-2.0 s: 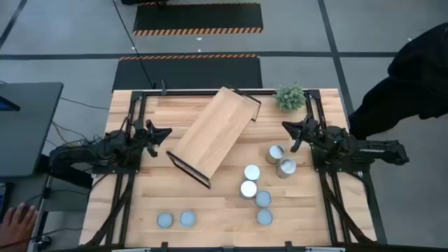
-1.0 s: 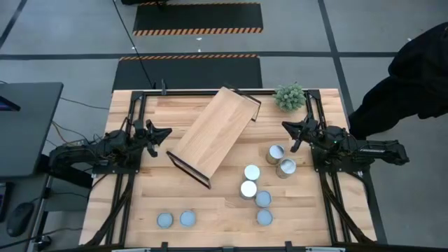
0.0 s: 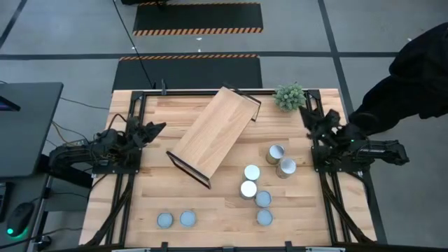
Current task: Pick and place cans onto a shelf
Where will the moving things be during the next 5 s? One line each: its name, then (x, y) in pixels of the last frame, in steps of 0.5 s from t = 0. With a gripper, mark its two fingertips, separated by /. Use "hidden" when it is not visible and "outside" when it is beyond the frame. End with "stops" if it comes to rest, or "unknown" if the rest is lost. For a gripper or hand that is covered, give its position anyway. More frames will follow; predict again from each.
robot's left gripper: (166, 124)/(166, 124) (165, 122)/(164, 122) (158, 114)/(157, 116) (155, 109)/(154, 111) (159, 112)/(159, 115) (160, 110)/(163, 115) (163, 106)/(168, 115) (165, 108)/(170, 117) stops
robot's right gripper: (299, 106)/(299, 105) (305, 100)/(305, 100) (308, 97)/(307, 98) (286, 111)/(286, 110) (272, 134)/(278, 126) (267, 143)/(273, 130) (279, 162)/(287, 149) (273, 157)/(279, 141) (269, 159)/(269, 141) (269, 159)/(270, 142) (273, 161)/(276, 144)

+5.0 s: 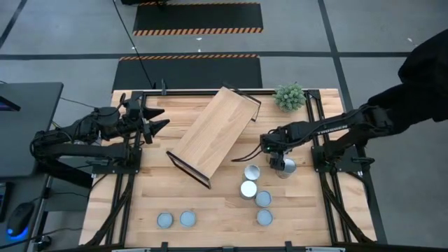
olive-labelled can: (274, 154) (274, 146) (273, 138) (263, 126) (246, 113) (244, 113) (241, 110) (239, 108) stops
robot's right gripper: (273, 161)/(276, 144) (274, 158)/(274, 145) (273, 146)/(271, 132) (266, 133)/(262, 118) (250, 119)/(246, 105) (247, 118)/(243, 105) (246, 118)/(240, 102) (241, 112)/(235, 95) (236, 114)/(232, 96) (232, 112)/(229, 94) (236, 107)/(235, 87)

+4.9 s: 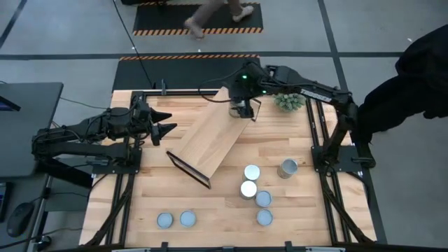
olive-labelled can: (237, 107) (237, 106) (234, 103) (231, 101) (231, 101) (231, 101) (230, 98) (230, 95) (229, 95) (225, 92) (225, 92)
robot's right gripper: (232, 108)/(230, 88) (248, 113)/(252, 96) (244, 108)/(249, 93) (243, 95)/(249, 80) (239, 118)/(243, 103) (233, 121)/(237, 107) (234, 106)/(240, 92) (237, 104)/(245, 91) (230, 113)/(237, 100) (230, 112)/(237, 99) (222, 119)/(228, 105)

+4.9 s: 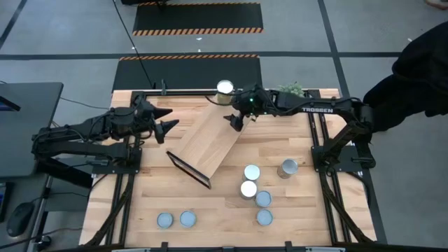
grey-labelled can: (288, 168) (288, 168) (288, 168) (288, 168) (288, 168) (288, 168) (288, 168) (288, 168) (288, 165) (276, 146) (259, 126)
robot's right gripper: (224, 117)/(230, 104) (222, 115)/(228, 101) (223, 111)/(229, 98) (233, 138)/(235, 122) (266, 164)/(267, 148) (277, 162)/(287, 148) (277, 166)/(288, 153) (280, 172)/(292, 160) (283, 174)/(293, 165) (275, 156)/(278, 142) (263, 132)/(260, 117)

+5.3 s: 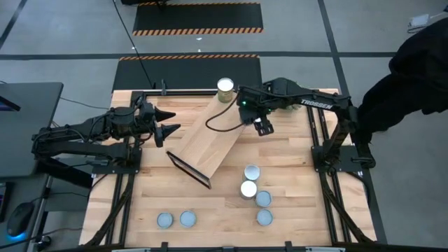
grey-labelled can: (249, 118) (241, 116) (239, 120) (237, 119) (234, 117) (232, 113) (231, 111) (229, 109) (225, 107) (222, 104) (219, 103)
robot's right gripper: (255, 124)/(250, 109) (248, 122)/(242, 108) (246, 128)/(238, 113) (244, 128)/(236, 112) (238, 124)/(230, 106) (233, 118)/(226, 100) (237, 111)/(234, 91) (240, 116)/(244, 97) (234, 109)/(240, 91) (231, 105)/(237, 88) (228, 102)/(236, 85)

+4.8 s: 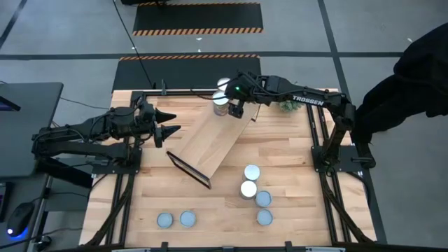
robot's left gripper: (177, 116)/(181, 126) (177, 116)/(181, 126) (177, 118)/(181, 128) (178, 119)/(181, 129) (179, 122)/(181, 133) stops
robot's right gripper: (229, 103)/(237, 85) (227, 103)/(234, 85) (232, 109)/(238, 91) (238, 147)/(248, 132) (245, 165)/(261, 156) (243, 171)/(260, 163) (243, 175)/(259, 166) (246, 178)/(259, 171) (248, 172)/(259, 163) (254, 160)/(263, 149) (247, 138)/(256, 127)

